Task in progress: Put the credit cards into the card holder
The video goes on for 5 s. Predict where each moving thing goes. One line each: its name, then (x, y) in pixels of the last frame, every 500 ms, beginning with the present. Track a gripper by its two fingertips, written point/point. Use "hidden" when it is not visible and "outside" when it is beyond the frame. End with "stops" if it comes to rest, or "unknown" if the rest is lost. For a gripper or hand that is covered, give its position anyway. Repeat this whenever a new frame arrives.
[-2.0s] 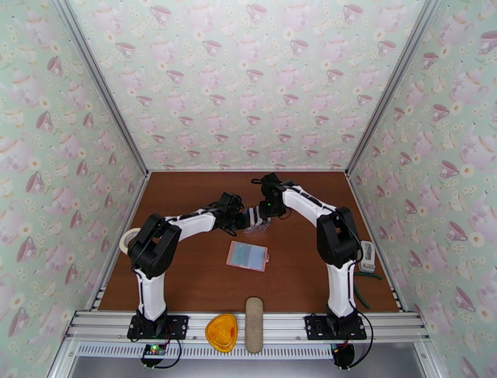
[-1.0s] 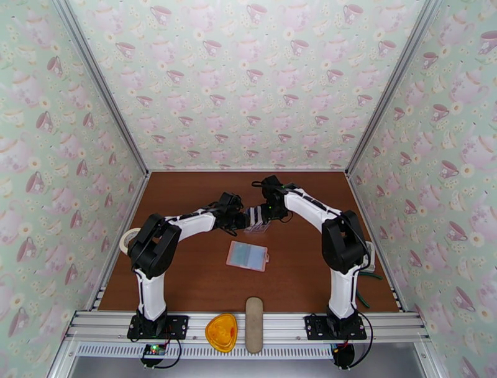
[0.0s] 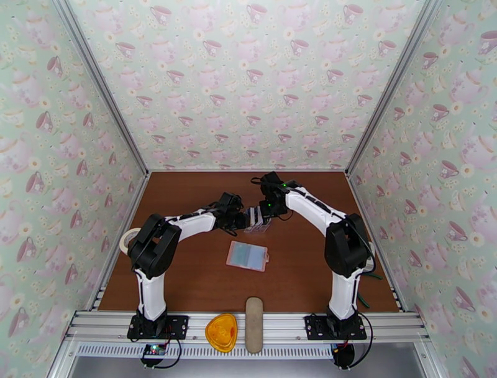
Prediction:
black credit card: hidden hidden hidden hidden hidden (261, 209) (256, 227) (252, 245) (252, 253) (250, 256) (248, 256)
left gripper: (248, 224)/(248, 217) (248, 224)/(248, 217) (248, 224)/(248, 217) (248, 224)/(248, 217) (248, 222)/(247, 215) (243, 220)/(242, 214) (236, 231)/(235, 226) (232, 250)/(232, 246) (233, 256)/(233, 252) stops
right gripper: (261, 216)/(260, 209) (258, 216)/(257, 209) (256, 217)/(255, 210) (256, 216)/(255, 211) (259, 210)/(259, 206) (261, 211)/(261, 207) (258, 231)/(258, 227) (254, 248)/(255, 245) (254, 257)/(255, 254) (252, 260)/(253, 257) (251, 260)/(252, 257)

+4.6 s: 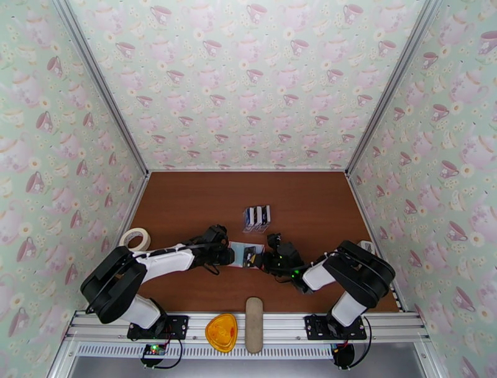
right gripper: (252, 261)/(252, 257) (251, 260)/(252, 256) (250, 258)/(251, 255) (249, 257)/(250, 254) (248, 257)/(249, 254) (249, 256)/(250, 253) (246, 254)/(247, 251) (245, 253)/(246, 250) (244, 253)/(244, 249) (243, 253)/(243, 250) (241, 254)/(241, 250)

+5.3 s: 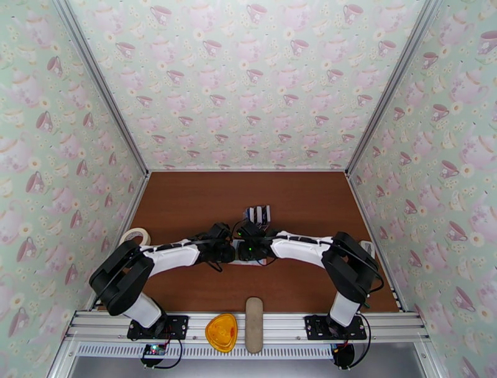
right gripper: (239, 254)/(239, 250) (237, 253)/(237, 249) (238, 253)/(238, 249) (238, 253)/(238, 249) (240, 251)/(240, 247) (248, 249)/(248, 245) (257, 250)/(257, 246) stops

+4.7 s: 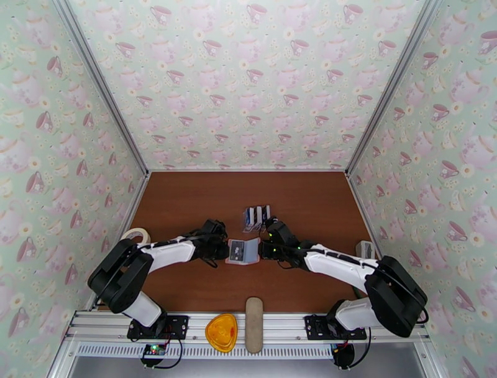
pink card holder wallet: (243, 252) (247, 253) (251, 254) stops
left gripper: (228, 254)/(228, 249) (235, 255)/(235, 250) (242, 256)/(242, 252) (245, 257)/(245, 252) (238, 256)/(238, 251) (231, 255)/(231, 249) (231, 248)/(231, 243) (238, 246)/(238, 240) (253, 250)/(253, 244) (251, 255)/(251, 250) (250, 255)/(250, 250)
right gripper: (259, 251)/(259, 247) (256, 252)/(256, 248) (252, 252)/(252, 248) (248, 253)/(248, 249) (243, 252)/(243, 248) (239, 252)/(239, 248) (240, 250)/(240, 246) (249, 248)/(249, 243) (261, 256)/(261, 250) (255, 254)/(256, 249) (253, 252)/(253, 247)

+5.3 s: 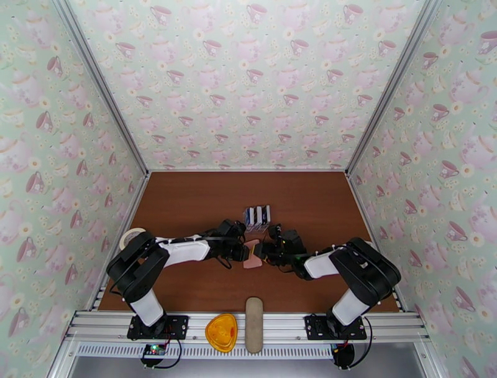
pink card holder wallet: (252, 254) (251, 254) (251, 253) (251, 252) hidden hidden (263, 249) (260, 252) (256, 256) (257, 258) hidden
left gripper: (249, 256)/(249, 250) (249, 256)/(249, 250) (245, 256)/(245, 250) (237, 254)/(237, 248) (229, 253)/(228, 246) (222, 255)/(221, 247) (217, 262)/(216, 254) (213, 264)/(212, 256) (212, 264)/(210, 256) (215, 264)/(213, 256) (224, 263)/(223, 256)
right gripper: (253, 252)/(254, 247) (255, 253)/(256, 249) (256, 254)/(256, 249) (258, 253)/(258, 249) (264, 253)/(265, 249) (259, 256)/(259, 250) (235, 261)/(235, 254) (221, 264)/(221, 256) (217, 265)/(217, 257) (219, 265)/(219, 257) (233, 259)/(233, 252)

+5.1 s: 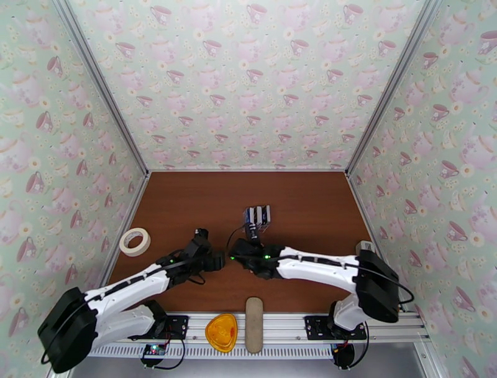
left gripper: (226, 263)/(225, 256) (244, 261)/(243, 254) (256, 257)/(255, 251) (261, 255)/(260, 249) (261, 258)/(260, 253) (260, 262)/(259, 256) (258, 265)/(258, 260) stops
right gripper: (237, 258)/(237, 250) (270, 258)/(270, 250) (275, 260)/(275, 252) (276, 261)/(276, 253) (275, 261)/(275, 254) (273, 261)/(273, 254) (272, 259)/(272, 253) (270, 258)/(270, 253) stops

